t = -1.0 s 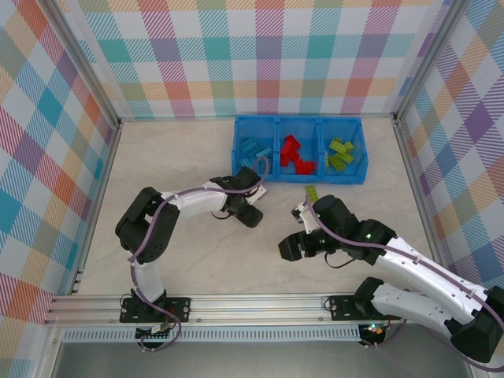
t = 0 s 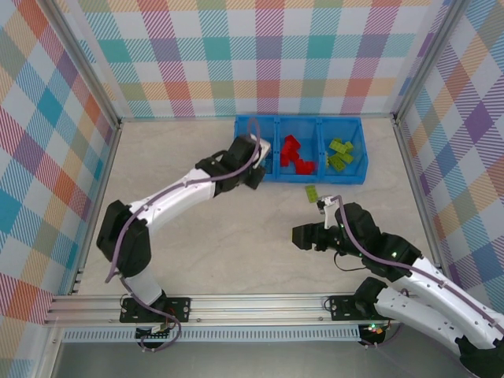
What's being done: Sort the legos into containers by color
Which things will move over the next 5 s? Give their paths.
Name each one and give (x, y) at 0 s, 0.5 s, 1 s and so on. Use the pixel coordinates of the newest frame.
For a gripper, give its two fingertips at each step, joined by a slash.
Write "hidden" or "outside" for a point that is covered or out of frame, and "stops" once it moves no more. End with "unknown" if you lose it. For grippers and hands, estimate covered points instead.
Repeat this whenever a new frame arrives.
green lego brick: (311, 193) (311, 193) (311, 193) hidden (311, 193) hidden (332, 165) (333, 155) (335, 143) stops
robot's left gripper: (251, 167)/(258, 171) (250, 138)/(263, 143) (235, 148)/(253, 156) (192, 196)/(214, 227) (206, 217)/(219, 250) (207, 218)/(218, 252) (212, 224)/(220, 259) (213, 223)/(221, 258) (210, 218)/(221, 251) (186, 193)/(215, 207) (156, 191)/(187, 192)
robot's right gripper: (291, 231)/(308, 227) (293, 234)/(310, 232) (298, 224)/(321, 221) (303, 200)/(325, 200) (302, 193)/(317, 193) (307, 196)/(314, 196) (312, 194)/(319, 195) (341, 145)/(348, 147) (331, 124)/(345, 129) (333, 149)/(359, 155) (334, 182)/(361, 184)

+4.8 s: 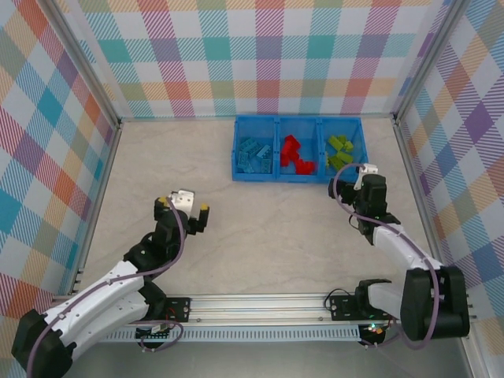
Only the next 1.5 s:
robot's left gripper: (169, 198)/(200, 204) (153, 194)/(181, 191) (157, 189)/(183, 186) (160, 188)/(186, 186)

